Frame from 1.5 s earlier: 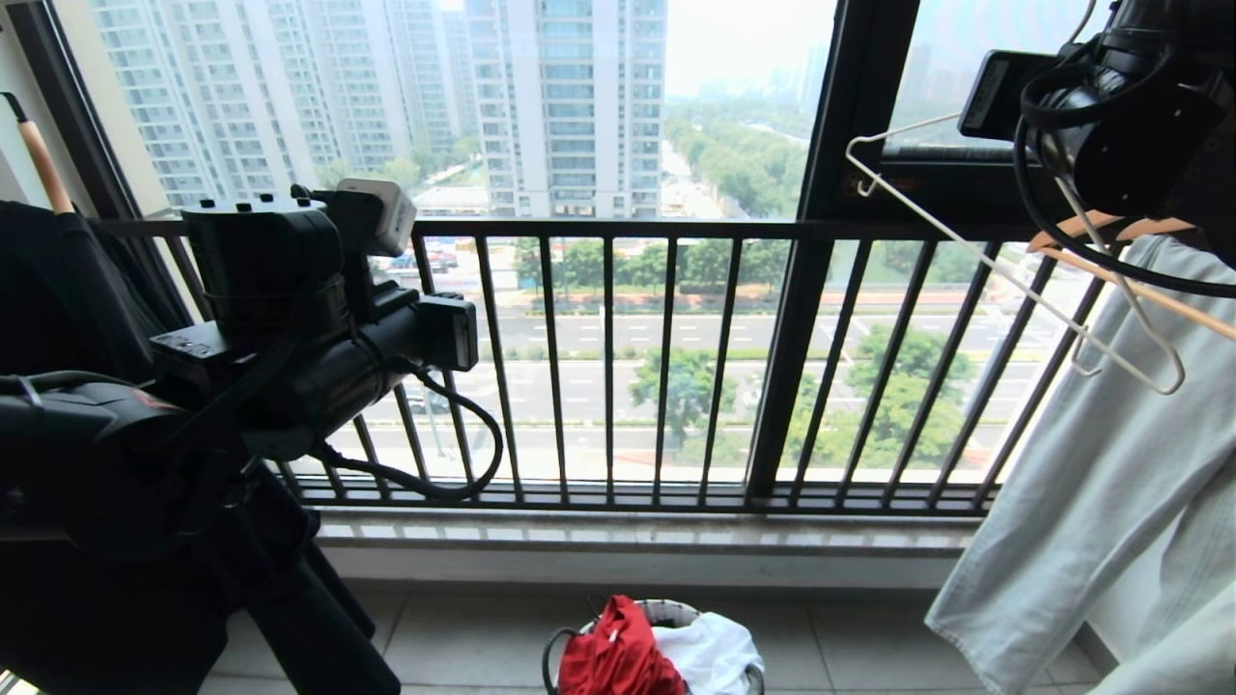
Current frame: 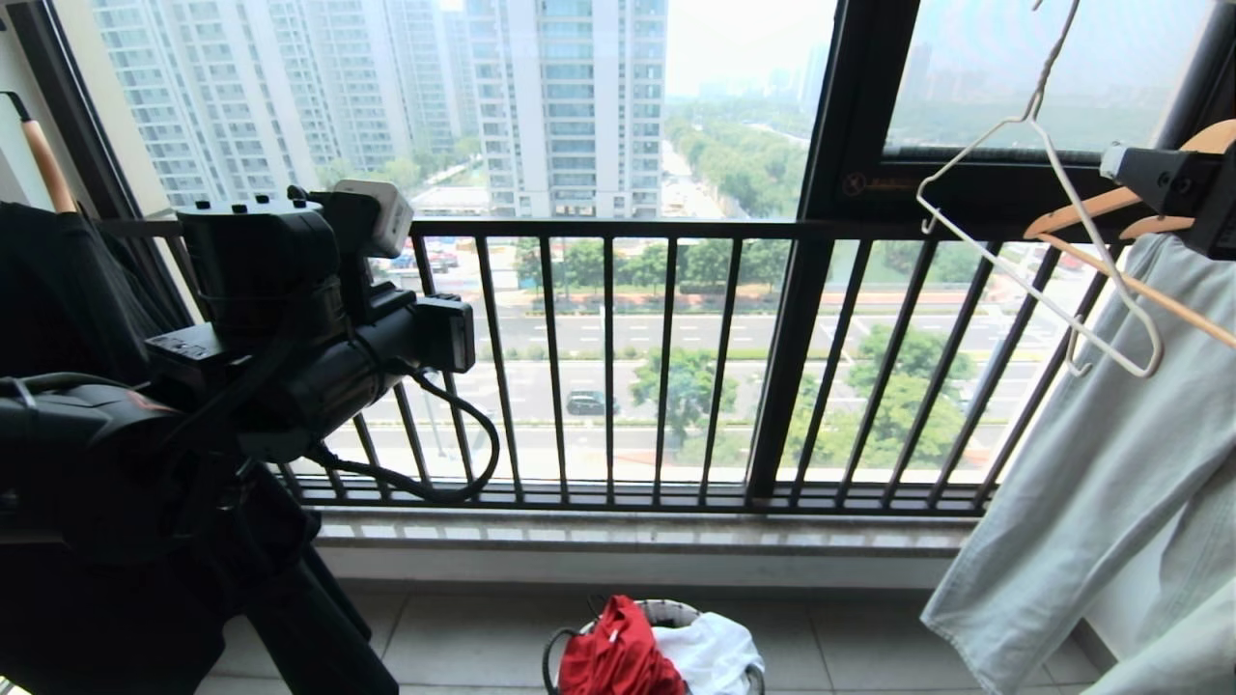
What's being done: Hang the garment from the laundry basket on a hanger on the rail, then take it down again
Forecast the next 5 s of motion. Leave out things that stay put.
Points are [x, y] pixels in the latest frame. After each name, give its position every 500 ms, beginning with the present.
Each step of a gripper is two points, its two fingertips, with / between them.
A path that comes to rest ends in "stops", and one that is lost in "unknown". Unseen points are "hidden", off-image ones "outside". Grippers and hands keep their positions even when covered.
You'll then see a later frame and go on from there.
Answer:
white wire hanger: [1041, 220] [1042, 220] [1020, 217] [1001, 212] [1013, 211] [1003, 214] [998, 207] [998, 214] [1001, 210] [1004, 205] [1006, 201]
robot's left gripper: [450, 294]/[453, 294] [434, 290]/[438, 291] [334, 288]/[339, 289] [86, 321]/[93, 321] outside outside outside outside outside stops
robot's right gripper: [1096, 171]/outside outside outside outside outside outside outside outside outside outside outside

